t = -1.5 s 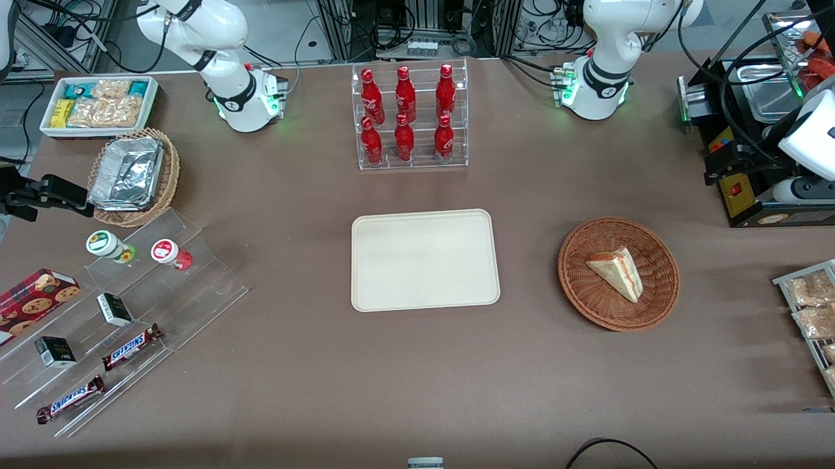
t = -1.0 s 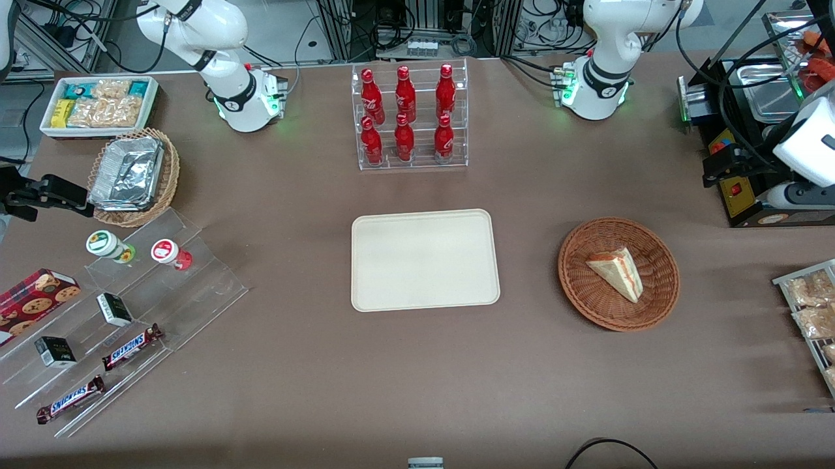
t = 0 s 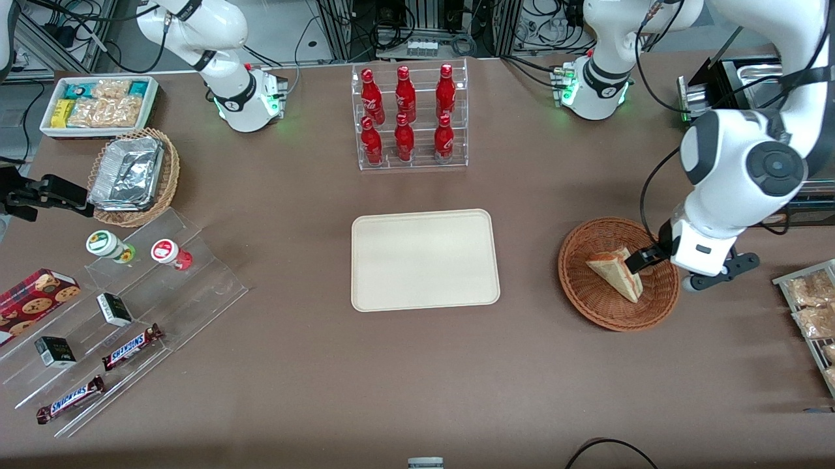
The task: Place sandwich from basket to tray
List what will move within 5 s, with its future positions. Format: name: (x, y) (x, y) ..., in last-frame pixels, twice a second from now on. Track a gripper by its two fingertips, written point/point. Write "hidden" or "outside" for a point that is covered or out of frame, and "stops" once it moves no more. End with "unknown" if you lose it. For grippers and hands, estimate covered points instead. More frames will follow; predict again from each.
wrapped triangular sandwich: (617, 272) (617, 272) (617, 272) (617, 272) (617, 272) (618, 274) (621, 273) (612, 263) (562, 259) (496, 262) (449, 263)
gripper: (633, 270)/(670, 254) (620, 269)/(650, 249) (616, 266)/(643, 244) (610, 272)/(635, 250) (606, 272)/(631, 251) (608, 270)/(625, 255) (618, 266)/(624, 261) (616, 248)/(623, 243) (556, 241)/(564, 238) (488, 238)/(496, 237) (441, 246)/(449, 246)

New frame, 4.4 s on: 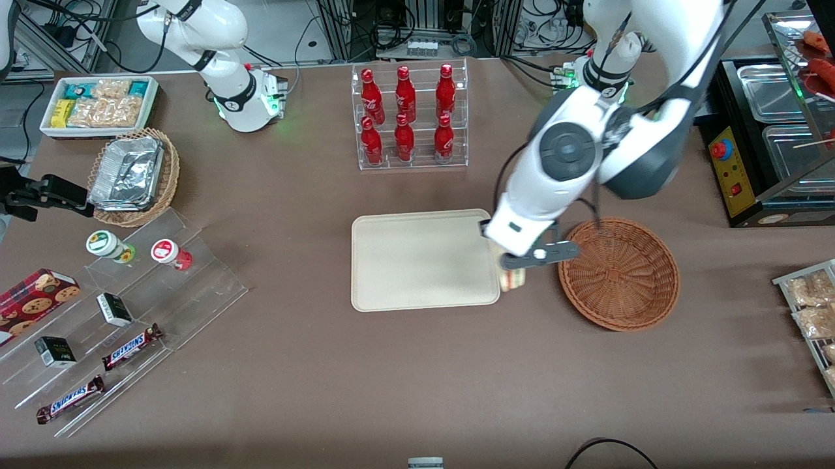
wrapped triangular sandwich: (510, 262) (453, 263) (437, 262) (424, 262) stops
gripper: (502, 238)/(510, 237) (450, 243)/(457, 243) (427, 247)/(434, 247) (422, 248)/(428, 248) (413, 245)/(431, 245) (412, 250)/(451, 246) (472, 242)/(516, 228) (547, 220)/(596, 202) (587, 202)/(638, 187) (653, 184)/(708, 174) (709, 172)/(765, 166)

